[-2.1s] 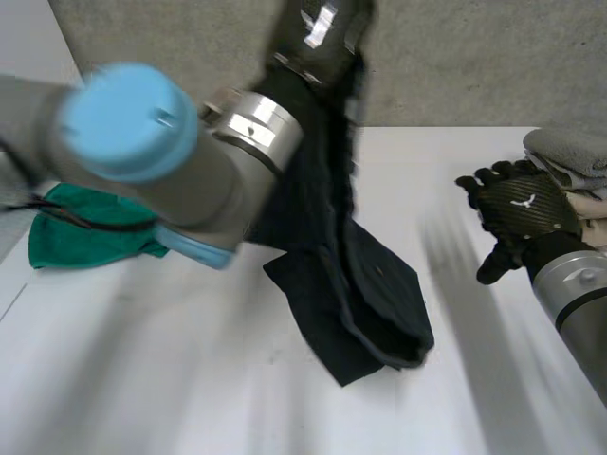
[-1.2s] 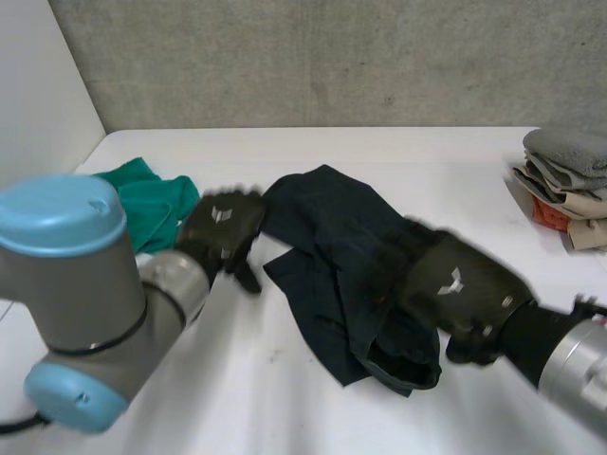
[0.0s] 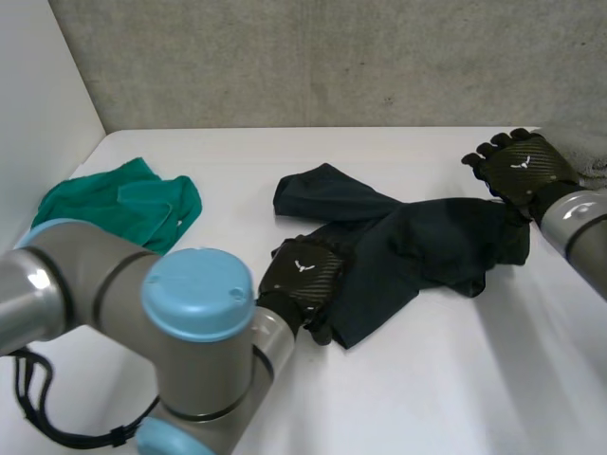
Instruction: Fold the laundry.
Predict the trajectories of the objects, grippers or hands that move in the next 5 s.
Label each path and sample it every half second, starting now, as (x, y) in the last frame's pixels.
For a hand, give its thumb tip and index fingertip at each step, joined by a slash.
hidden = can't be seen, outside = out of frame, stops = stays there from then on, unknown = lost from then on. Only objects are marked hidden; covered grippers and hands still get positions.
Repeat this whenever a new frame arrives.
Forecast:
dark navy shorts: (391, 246) (389, 251) (414, 164) (389, 185) (348, 149) (343, 230) (341, 230) (337, 227) (341, 195) (345, 163) (362, 188)
left robot hand: (324, 341)/(347, 261) (340, 320)/(360, 289) (269, 84)/(288, 52) (216, 78)/(233, 55) (220, 251)/(230, 226) (223, 247)/(234, 221) (225, 246)/(238, 218) (224, 248)/(240, 219) (216, 191)/(232, 162) (208, 133)/(224, 104) (208, 111)/(222, 87)
right robot hand: (503, 210)/(466, 159) (498, 254)/(479, 227) (572, 99)/(557, 62) (503, 95)/(486, 68) (434, 261)/(414, 235) (457, 262)/(431, 216) (459, 273)/(432, 226) (436, 289)/(415, 264) (459, 227)/(438, 200) (481, 164)/(460, 136) (480, 119)/(462, 93)

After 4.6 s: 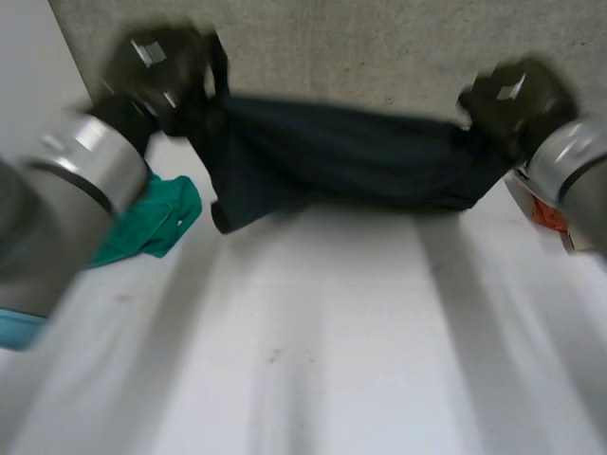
dark navy shorts: (346, 156) (366, 196) (340, 120) (329, 239) (327, 317) (326, 322) (324, 316) (322, 305) (331, 279) (339, 254) (345, 235)
left robot hand: (207, 121)/(223, 93) (208, 109)/(221, 85) (196, 68)/(208, 43) (200, 318)/(231, 270) (215, 348)/(253, 281) (230, 275)/(258, 228) (225, 280)/(249, 229) (207, 297)/(235, 207) (224, 262)/(250, 181) (242, 227)/(266, 156) (257, 197)/(278, 131)
right robot hand: (486, 152)/(465, 123) (478, 111)/(462, 85) (466, 60)/(450, 32) (467, 250)/(440, 219) (472, 358)/(442, 325) (474, 356)/(445, 324) (472, 336)/(443, 303) (469, 308)/(442, 273) (462, 283)/(434, 242) (454, 257)/(426, 210) (441, 235)/(414, 179)

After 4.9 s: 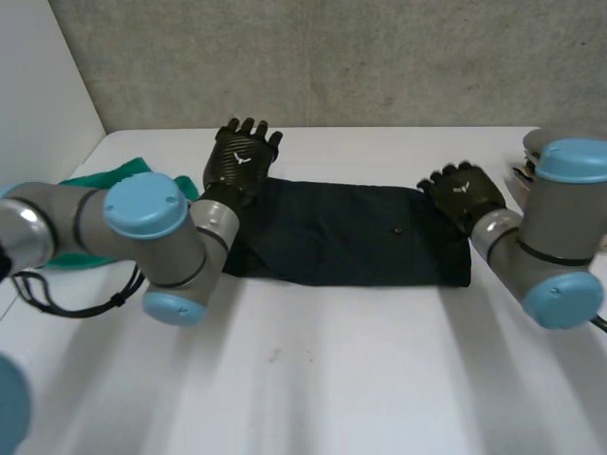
dark navy shorts: (346, 233) (343, 243) (339, 252) (337, 258) (333, 260) (330, 261) (327, 256) (369, 163) (499, 129) (567, 146) (569, 148)
left robot hand: (256, 199)/(278, 136) (258, 190)/(278, 114) (260, 182)/(279, 93) (283, 227)/(301, 145) (300, 236)/(330, 164) (322, 220)/(370, 137) (336, 227)/(390, 139) (326, 196)/(379, 100) (335, 193)/(389, 94) (355, 209)/(415, 108) (345, 170)/(385, 65)
right robot hand: (448, 237)/(420, 185) (414, 226)/(390, 155) (381, 215)/(359, 124) (372, 240)/(352, 156) (405, 267)/(377, 194) (392, 301)/(359, 225) (372, 301)/(344, 247) (413, 165)/(393, 127) outside outside outside

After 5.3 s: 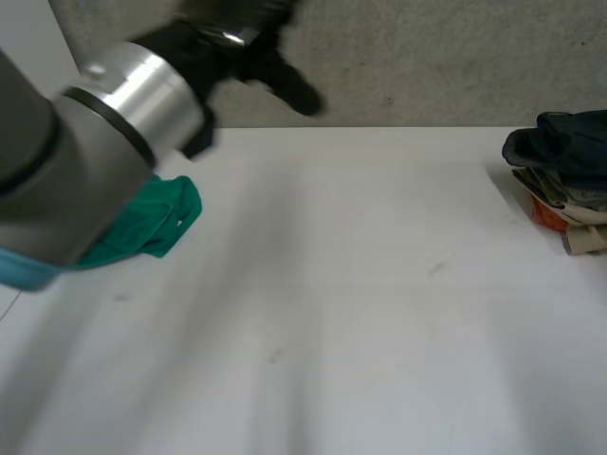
green towel: (112, 216) (112, 216) (192, 184) (267, 211) (339, 278) (352, 292) (346, 289) (333, 281) (320, 273) (300, 255) (286, 230)
left robot hand: (315, 108)/(318, 0) (114, 237)/(138, 173) (205, 171)/(225, 123) (240, 192)/(261, 147) (238, 271)/(262, 220) (272, 364)/(308, 303) (280, 363)/(315, 302) (248, 295)/(277, 247) (216, 228)/(239, 193) (204, 166)/(224, 135) (194, 128)/(210, 100)
right robot hand: outside (470, 260)/(432, 173) (482, 271)/(448, 185) (486, 291)/(442, 206) (484, 315)/(421, 233) (455, 295)/(390, 253) (427, 277)/(382, 246) (451, 282)/(406, 231) (474, 286)/(430, 216) (414, 317)/(392, 229) (407, 295)/(401, 240)

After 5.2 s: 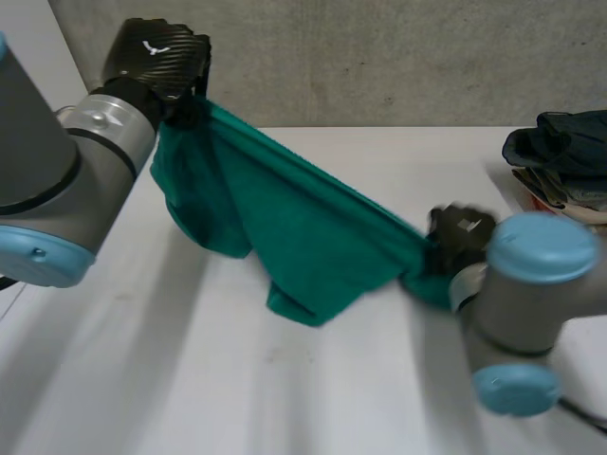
green towel: (285, 220) (416, 209) (411, 235) (396, 172) (370, 187) (346, 159) (329, 195) (337, 207) (308, 166) (318, 141) (312, 105)
left robot hand: (188, 118)/(201, 93) (145, 140)/(160, 112) (248, 269)/(269, 202) (237, 231)/(251, 194) (162, 135)/(173, 114) (156, 117)/(166, 94) (163, 223)/(173, 199) (149, 233)/(159, 213) (64, 121)/(82, 98) outside outside
right robot hand: (434, 267)/(429, 239) (568, 109)/(547, 84) (512, 156)/(487, 135) (540, 89)/(511, 60) (547, 119)/(524, 90) (505, 109)/(489, 83) (468, 220)/(452, 194) (491, 266)/(490, 248) (605, 137)/(593, 114) outside outside

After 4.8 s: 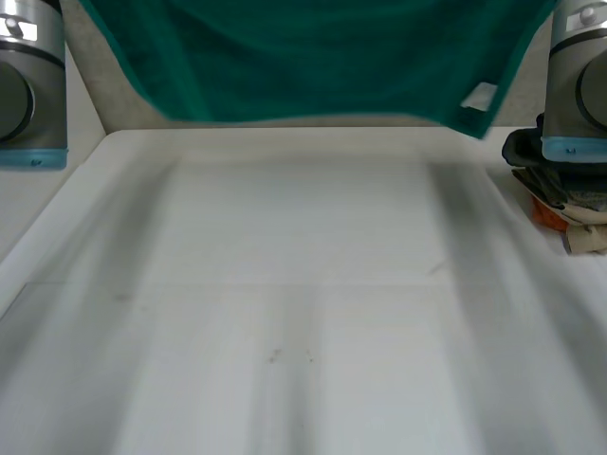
green towel: (318, 47) (303, 192) (303, 282) (309, 257) (311, 246) (327, 249) (354, 254) (356, 260) (340, 267) (328, 266) (324, 265)
left robot hand: outside (130, 228)/(142, 206) (95, 327)/(131, 289) (147, 237)/(167, 178) (167, 224)/(179, 148) (163, 240)/(174, 156) (157, 239)/(168, 151) (204, 241)/(223, 155) (287, 244)/(318, 162) (258, 236)/(281, 167) (230, 232)/(250, 148)
right robot hand: outside (468, 207)/(451, 180) (507, 305)/(480, 277) (467, 231)/(446, 185) (461, 247)/(442, 189) (438, 259)/(415, 206) (386, 230)/(359, 190) (384, 257)/(354, 208) (414, 323)/(384, 249) (423, 319)/(400, 266) (361, 286)/(340, 249)

